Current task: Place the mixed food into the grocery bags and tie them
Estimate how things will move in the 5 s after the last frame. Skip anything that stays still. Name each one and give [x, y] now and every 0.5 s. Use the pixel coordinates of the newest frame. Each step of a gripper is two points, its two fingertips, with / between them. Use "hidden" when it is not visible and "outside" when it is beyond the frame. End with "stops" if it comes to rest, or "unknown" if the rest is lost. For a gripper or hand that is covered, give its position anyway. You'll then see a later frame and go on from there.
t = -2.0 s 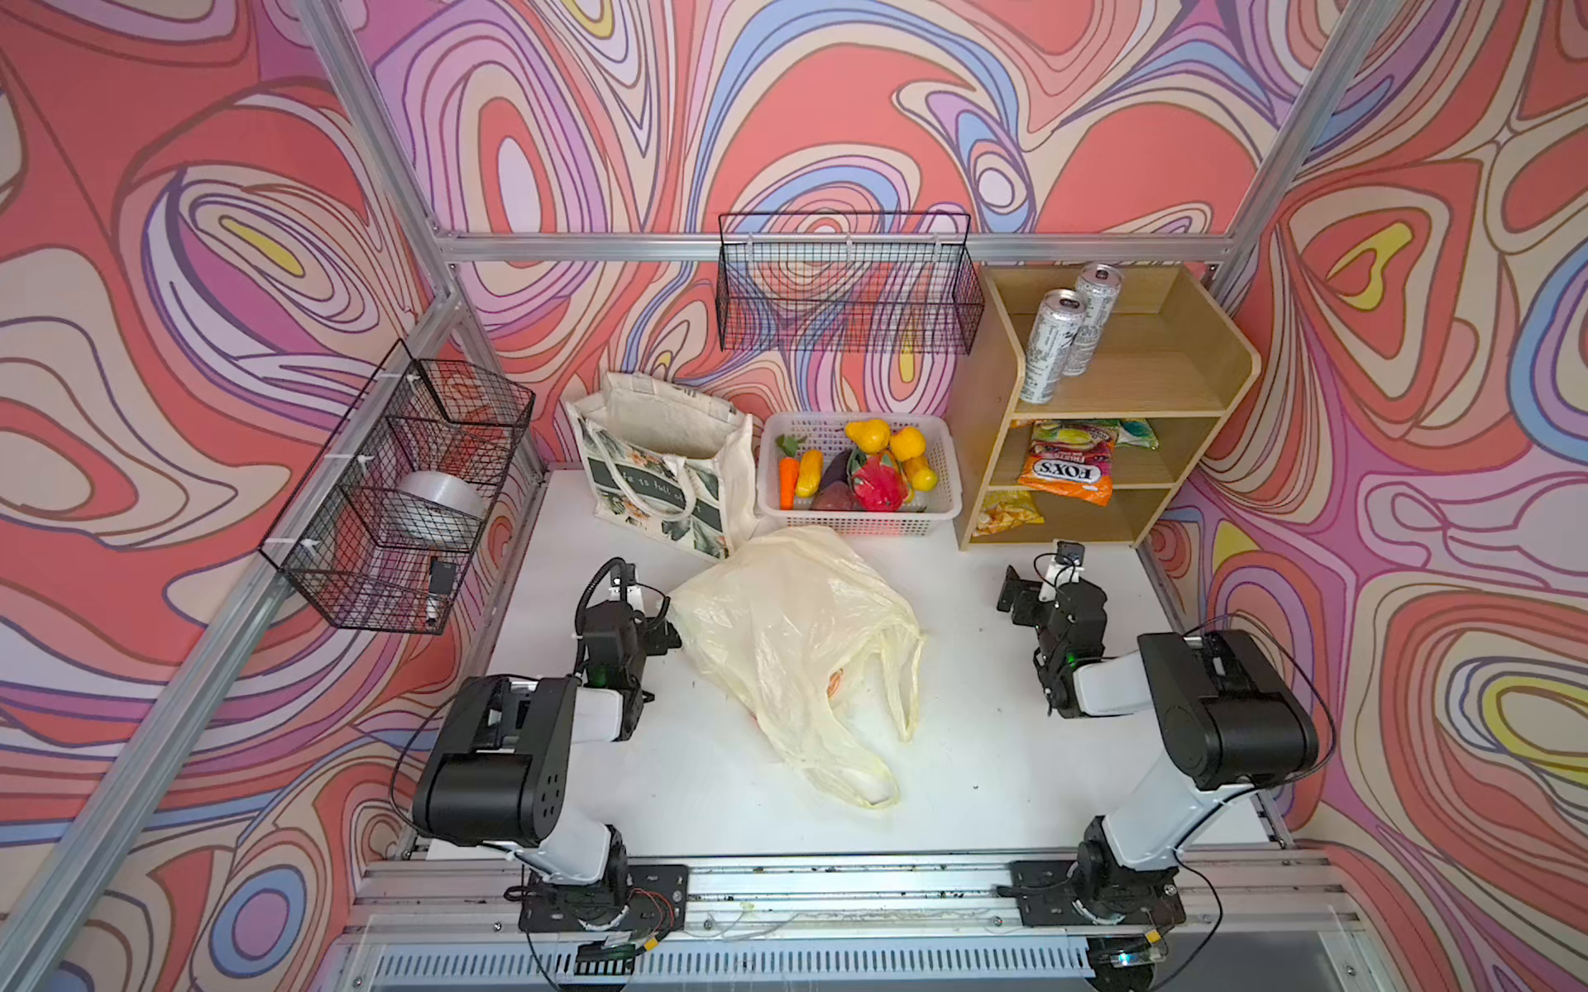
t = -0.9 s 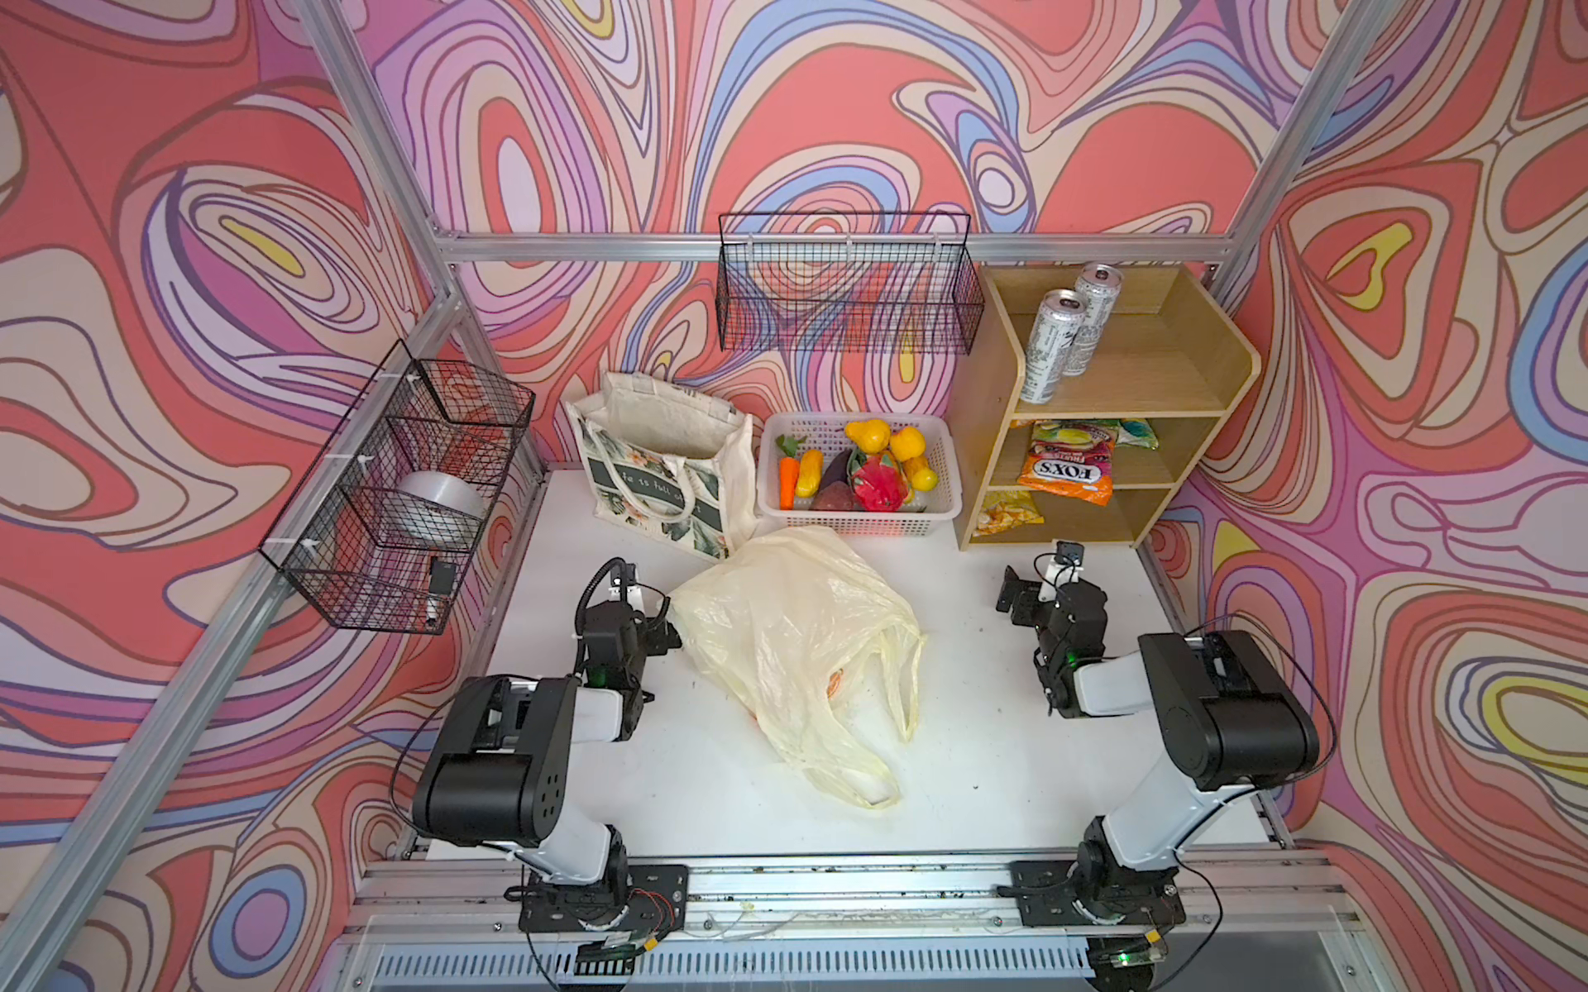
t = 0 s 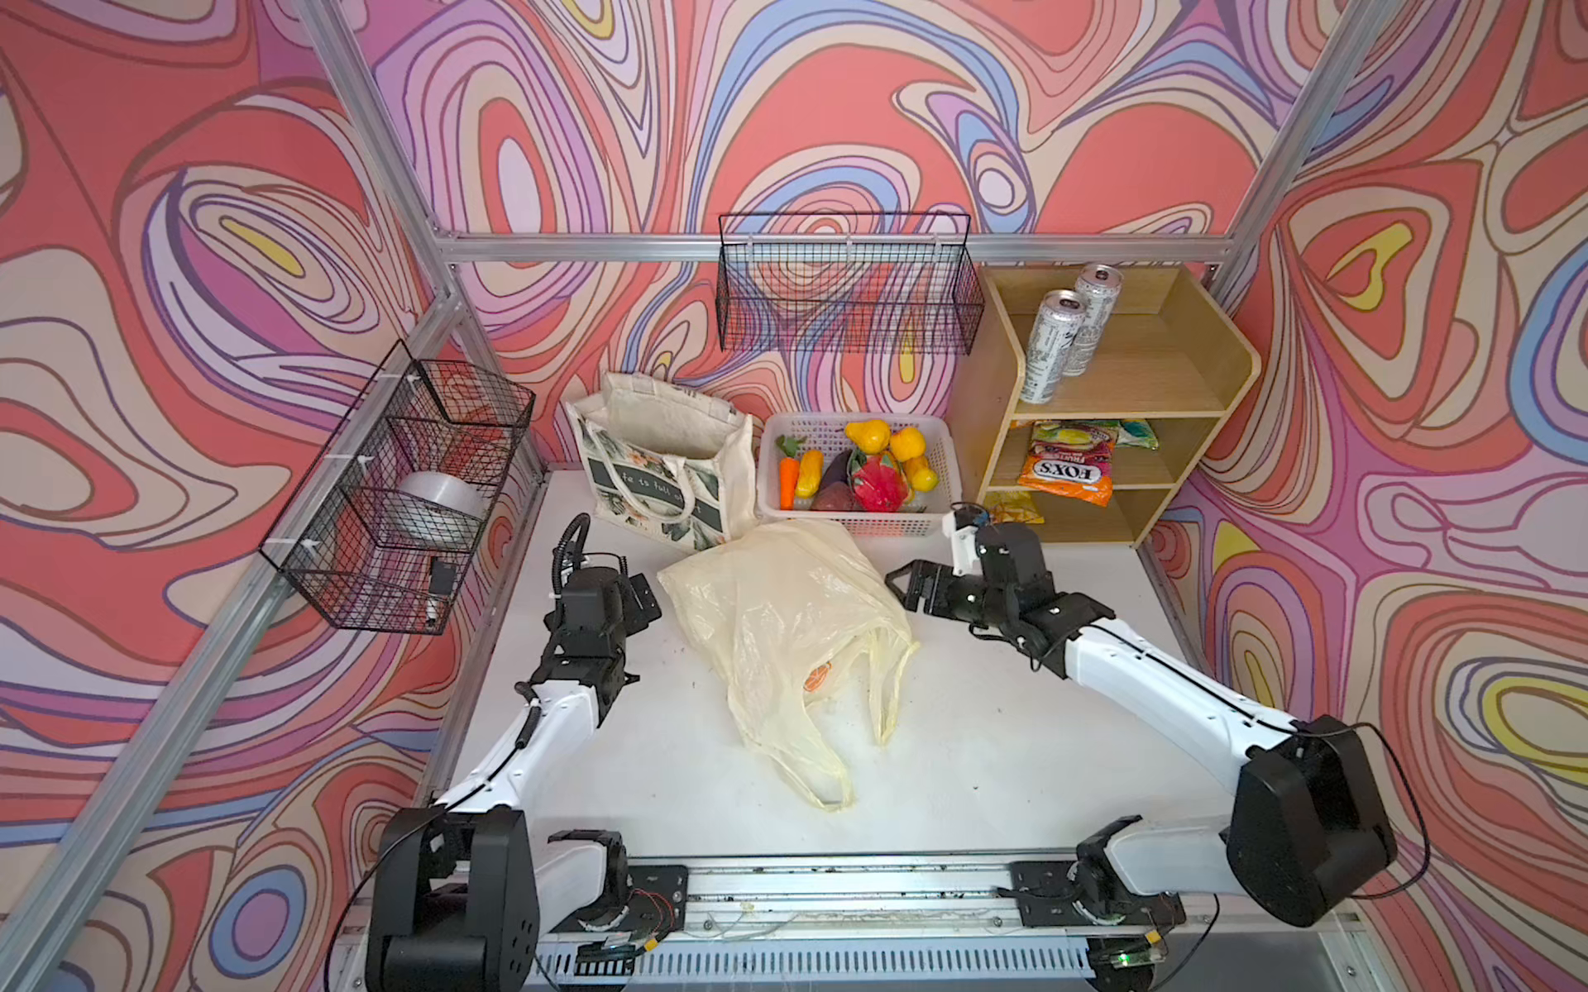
pale yellow plastic bag: [791, 635] [784, 635] [784, 631] [845, 631] [977, 636] [1023, 631] [1069, 627] [1092, 630] stops
leaf-print canvas tote bag: [665, 464] [665, 464] [665, 464] [665, 464] [665, 464] [665, 464] [665, 464] [665, 464] [666, 465] [671, 470] [676, 505]
robot's left gripper: [578, 606]/[635, 581] [591, 607]/[645, 581] [618, 631]/[666, 602] [652, 632]/[700, 607] [671, 626]/[719, 603] [677, 619]/[724, 596] [677, 592]/[725, 569] [664, 577]/[715, 553] [628, 531]/[684, 500] [624, 459]/[669, 421] [647, 467]/[667, 450]
robot's right gripper: [889, 576]/[930, 586] [823, 640]/[865, 652] [818, 628]/[841, 637] [853, 607]/[854, 608] [1053, 615]/[1054, 616] [1138, 614]/[1139, 615] [1123, 583]/[1142, 622] [1131, 594]/[1159, 655] [1141, 566]/[1166, 622] [956, 542]/[987, 568] [924, 561]/[956, 579]

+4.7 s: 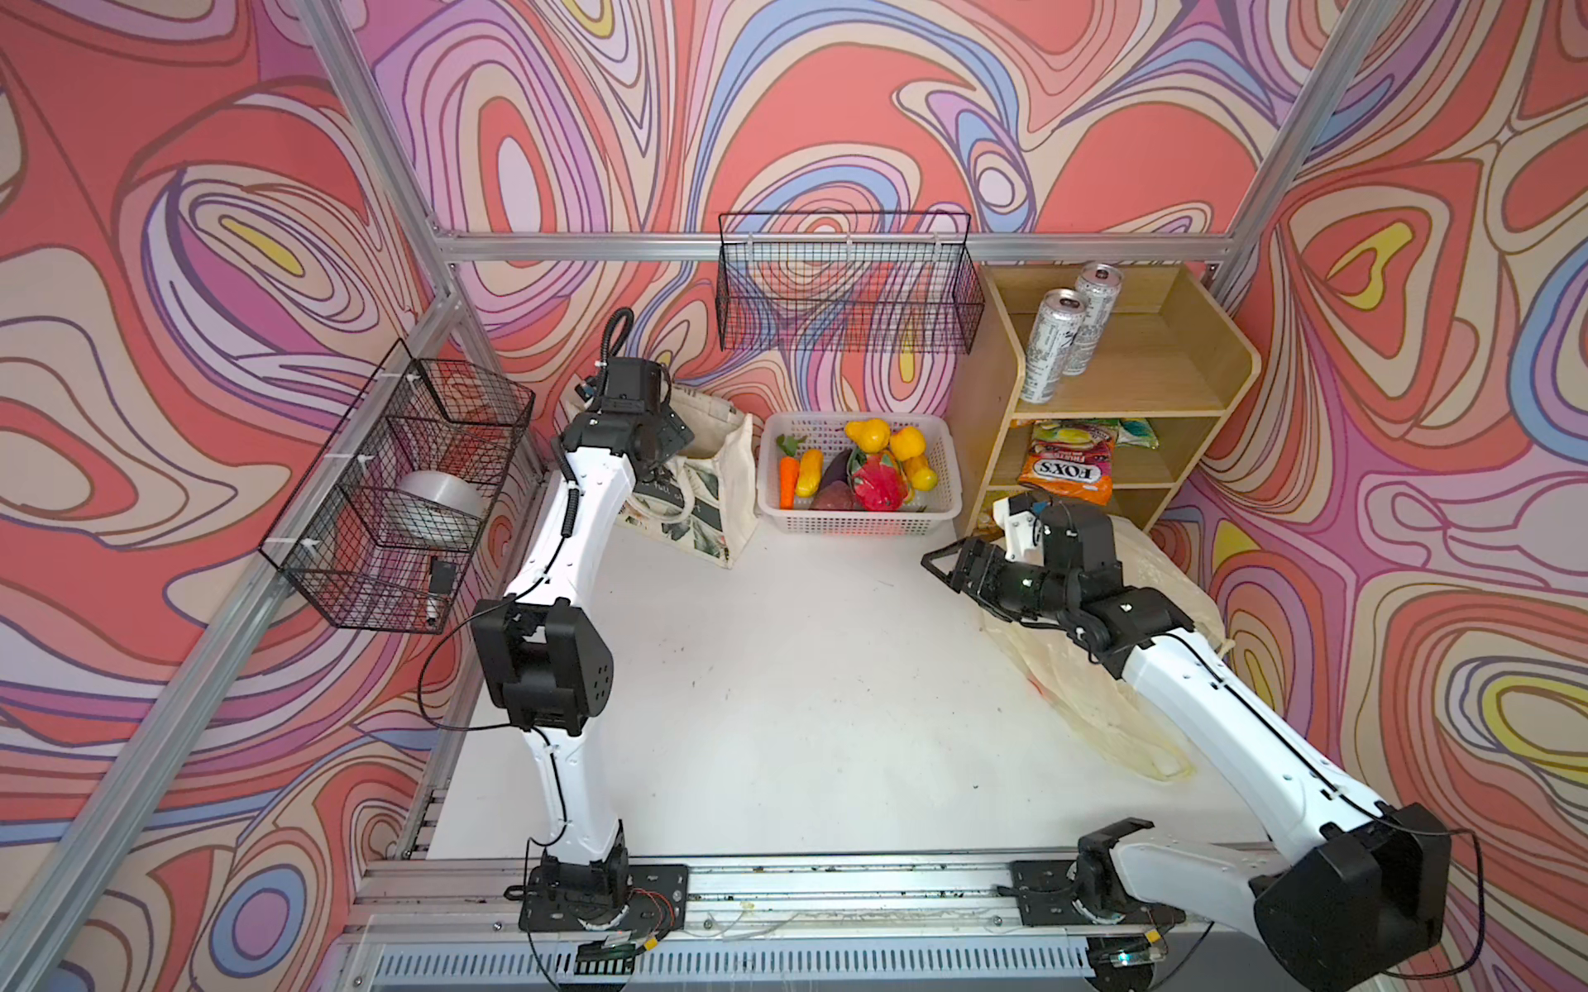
leaf-print canvas tote bag: [672, 471] [678, 527] [684, 584] [687, 622] [735, 603] [798, 582] [830, 572] [854, 565] [858, 590] stops
robot's left gripper: [628, 467]/[669, 429] [665, 465]/[665, 465] [688, 549]/[690, 549] [691, 603]/[692, 602] [688, 601]/[689, 601] [731, 569]/[732, 569] [772, 562]/[773, 562] [782, 558]/[792, 552] [775, 555]/[796, 547] [787, 580]/[804, 574] [795, 560]/[796, 560]
robot's right gripper: [925, 560]/[958, 581] [923, 549]/[955, 565] [870, 525]/[907, 530] [755, 561]/[796, 556] [785, 572]/[787, 571] [876, 543]/[877, 543] [921, 543]/[922, 543] [911, 529]/[913, 529] [903, 541]/[904, 541] stops

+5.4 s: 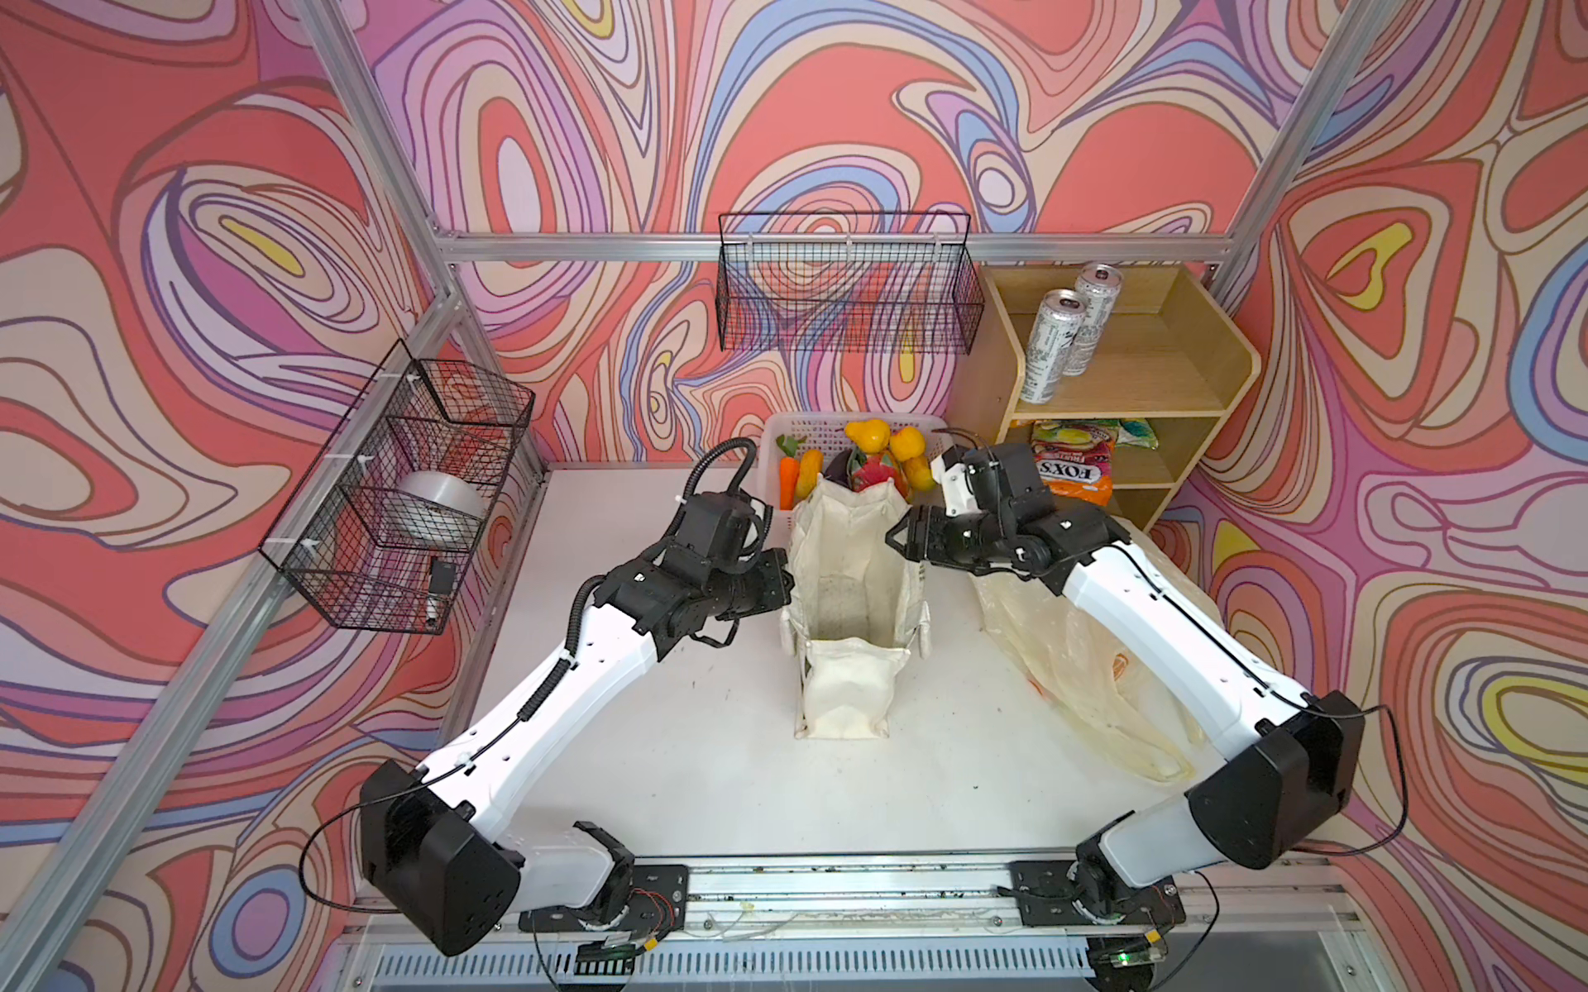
white drink can: [1050, 347] [1050, 347] [1050, 347] [1050, 347] [1051, 348] [1062, 348] [1064, 363] [960, 466] [857, 570] [843, 605] [846, 608]
robot's right gripper: [889, 537]/[922, 544] [1009, 350]/[1063, 370] [1053, 331]/[1112, 348] [1036, 321]/[1091, 336] [1037, 323]/[1071, 332] [1047, 327]/[1082, 338] [1070, 319]/[1106, 330] [858, 506]/[888, 499] [813, 601]/[840, 584] [796, 576]/[835, 554] [973, 428]/[1009, 436]

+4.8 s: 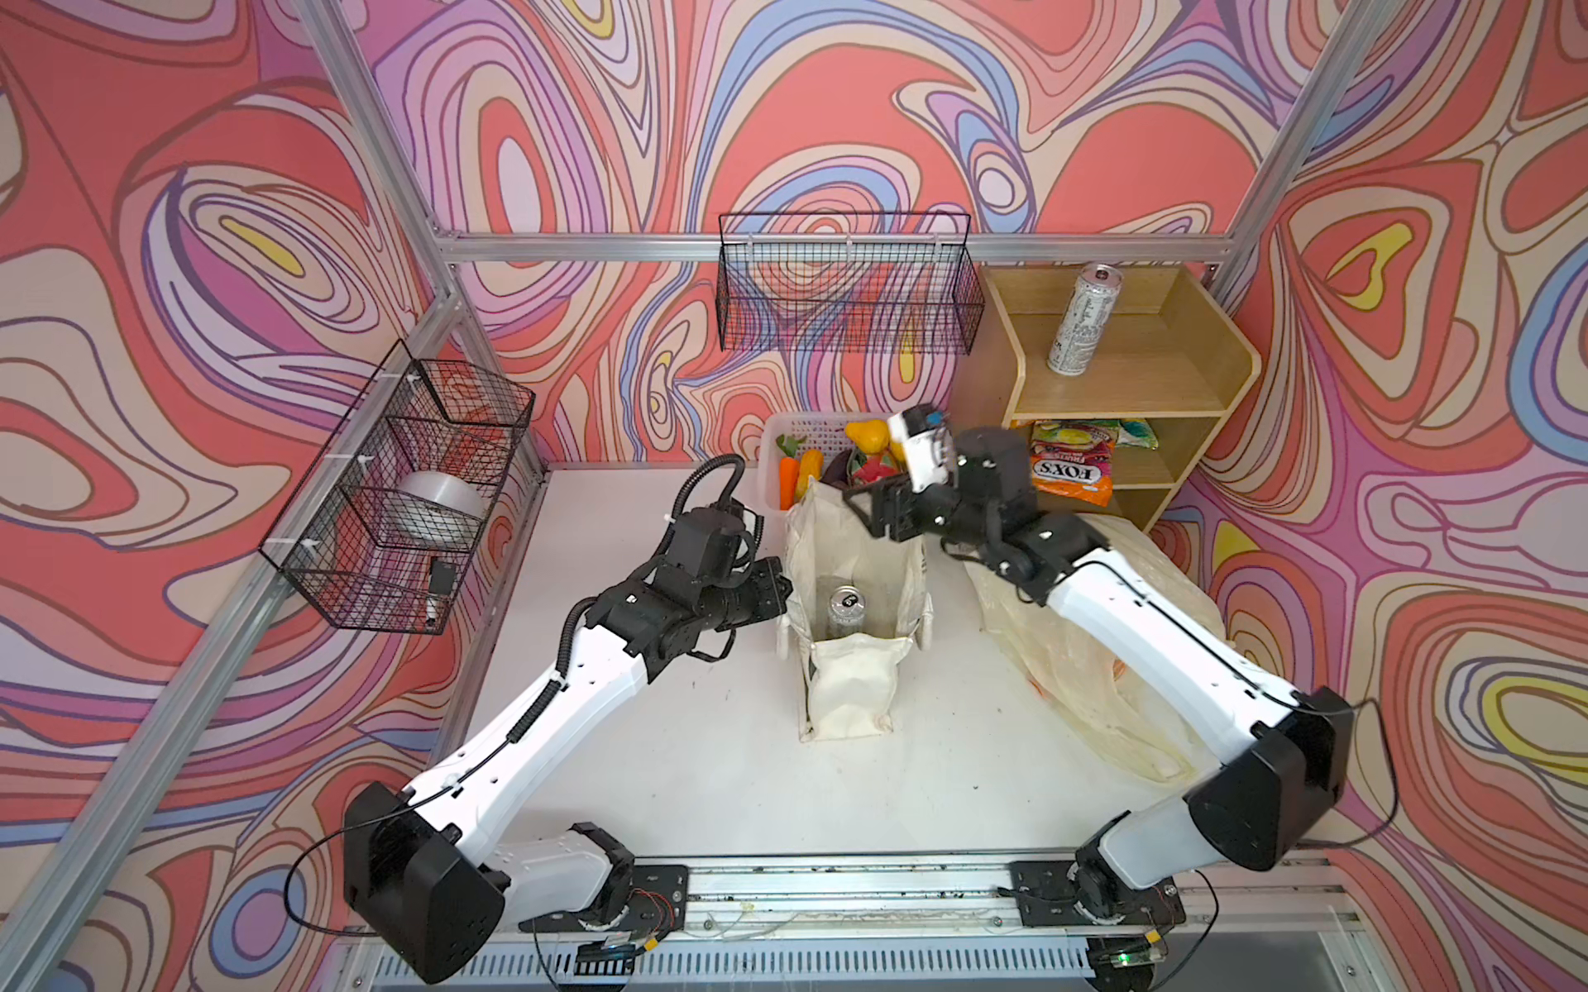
leaf-print canvas tote bag: [856, 610] [858, 608] [862, 608] [863, 608] [863, 608] [863, 608] [863, 608] [861, 608] [828, 600] [787, 591] [739, 587]
white drink can: [846, 608] [846, 608] [846, 608] [846, 608] [846, 608] [846, 608] [846, 608] [846, 608] [817, 603] [781, 596] [735, 593]
orange Fox's candy packet: [1069, 464] [1069, 464] [1068, 462] [1064, 458] [1047, 470] [1022, 492] [916, 516] [859, 557] [821, 565] [784, 564] [737, 563]
robot's left gripper: [791, 585]/[792, 585] [795, 585]/[795, 585] [802, 582]/[803, 582] [804, 583]/[804, 583] [804, 585]/[804, 585] [802, 584]/[803, 584] [801, 585]/[802, 585] [797, 588]/[798, 587] [797, 587]/[797, 587] [762, 577]/[762, 577] [664, 546]/[664, 546]
robot's right gripper: [844, 496]/[881, 485] [1070, 484]/[1102, 518] [1079, 486]/[1103, 523] [1090, 471]/[1100, 486] [1093, 479]/[1093, 479] [1068, 443]/[1068, 444] [927, 450]/[928, 450] [866, 537]/[871, 541] [888, 508]/[928, 517] [878, 564]/[880, 564] [770, 550]/[771, 550]

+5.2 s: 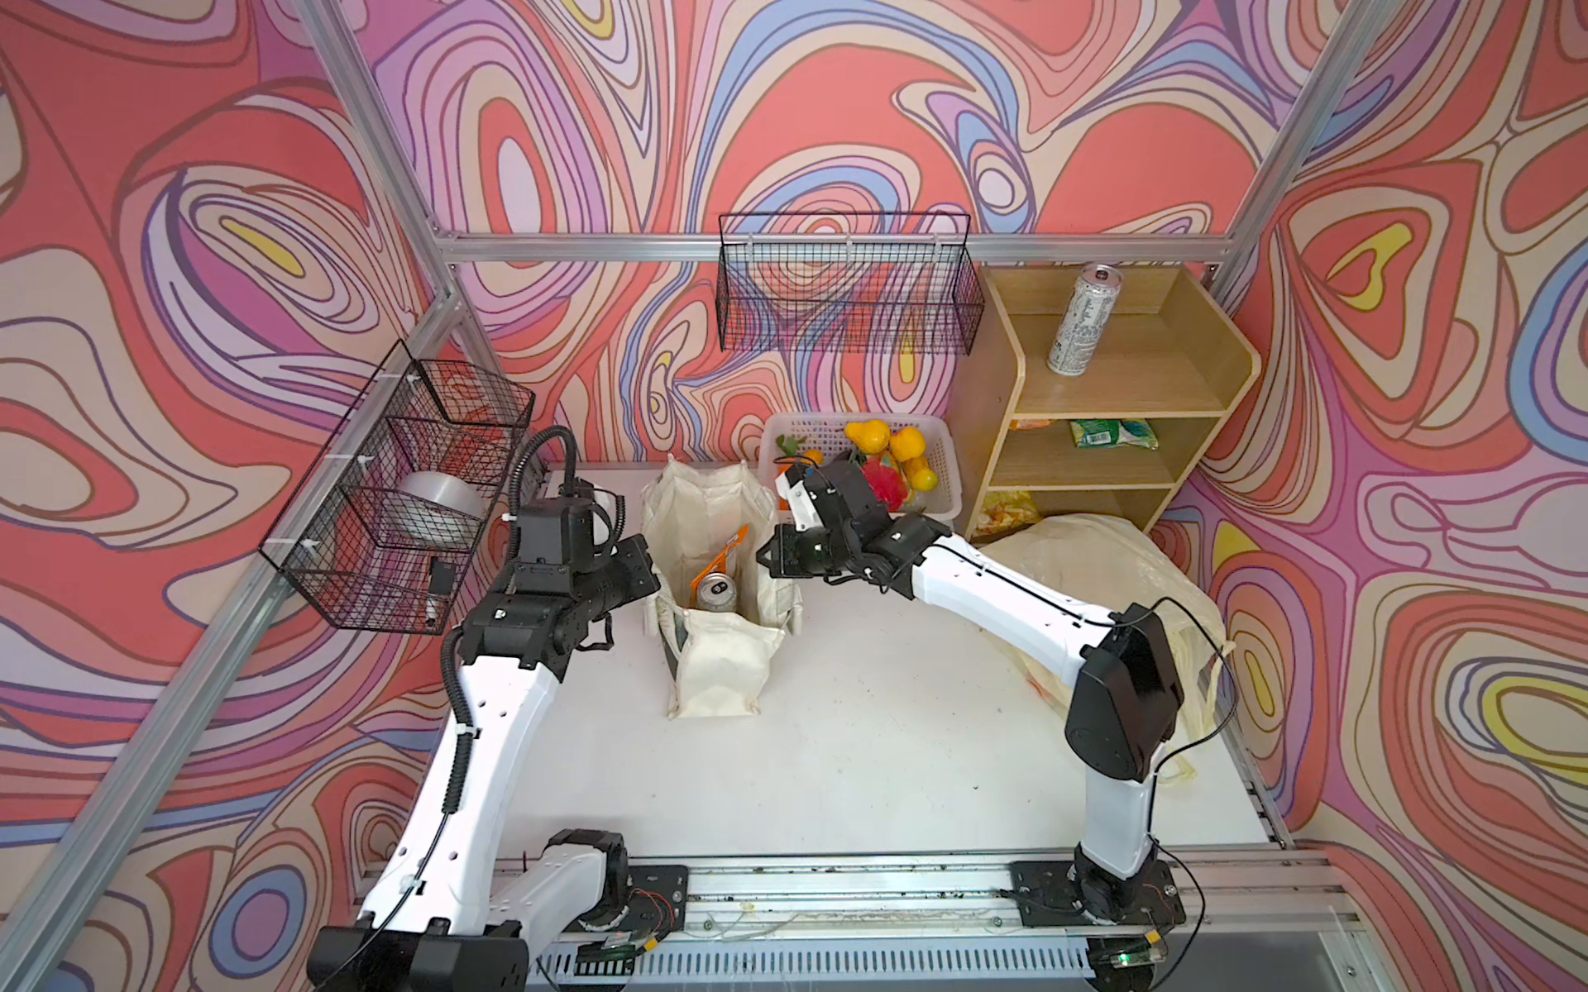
leaf-print canvas tote bag: [720, 588] [700, 588] [653, 588] [632, 589] [620, 593] [619, 593] [618, 593] [609, 591] [586, 585] stops
white drink can: [715, 593] [704, 593] [667, 592] [643, 592] [640, 595] [640, 595] [640, 595] [632, 594] hidden hidden [603, 583]
orange Fox's candy packet: [717, 563] [699, 567] [655, 568] [634, 565] [633, 568] [633, 568] [633, 568] [626, 567] [611, 563] stops
robot's left gripper: [649, 555]/[650, 555] [632, 558]/[632, 558] [578, 544]/[578, 543] [547, 551]/[578, 536] [515, 554]/[580, 520] [728, 552]/[786, 547] [756, 631]/[813, 625] [708, 651]/[764, 639] [684, 653]/[739, 640] [686, 645]/[739, 629] [758, 619]/[810, 606]
robot's right gripper: [758, 555]/[760, 555] [740, 555]/[741, 555] [671, 567]/[673, 567] [640, 563]/[680, 565] [717, 530]/[768, 532] [930, 498]/[973, 524] [1042, 519]/[1083, 561] [1062, 541]/[1102, 588] [1059, 546]/[1099, 593] [1080, 571]/[1125, 622] [1054, 630]/[1079, 659]

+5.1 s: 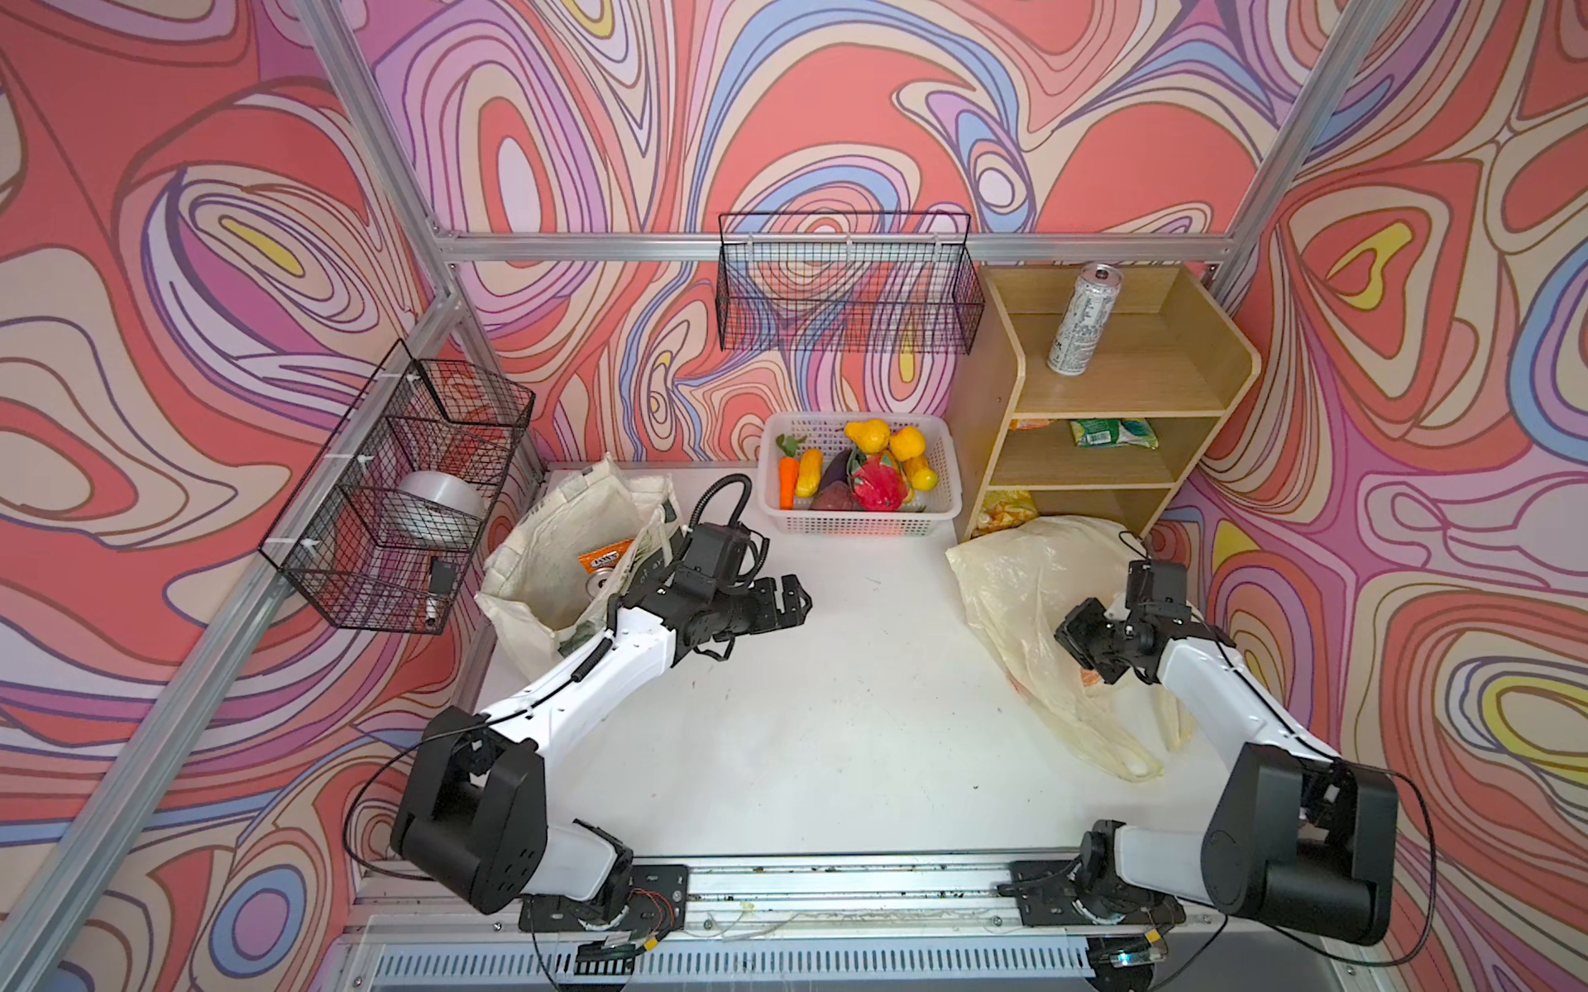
pale yellow plastic bag: [1069, 630] [1055, 622] [1060, 622] [1060, 622] [1057, 623] [1053, 624] [1050, 625] [1044, 625] [1035, 625] [915, 588] [811, 593]
robot's left gripper: [758, 615]/[809, 601] [744, 605]/[797, 591] [740, 623]/[793, 609] [770, 640]/[823, 629] [774, 641]/[827, 629] [768, 631]/[822, 620] [888, 647]/[945, 649] [958, 666]/[1012, 670] [978, 662]/[979, 662] [848, 609]/[848, 609] [781, 632]/[781, 632]
robot's right gripper: [1057, 636]/[1062, 641] [984, 596]/[984, 597] [930, 562]/[966, 591] [1044, 621]/[1087, 669] [1015, 640]/[1015, 641] [1007, 584]/[1020, 599] [1024, 553]/[1052, 584] [1038, 530]/[1064, 563] [1025, 515]/[1047, 544] [905, 512]/[924, 526] [862, 623]/[887, 637]

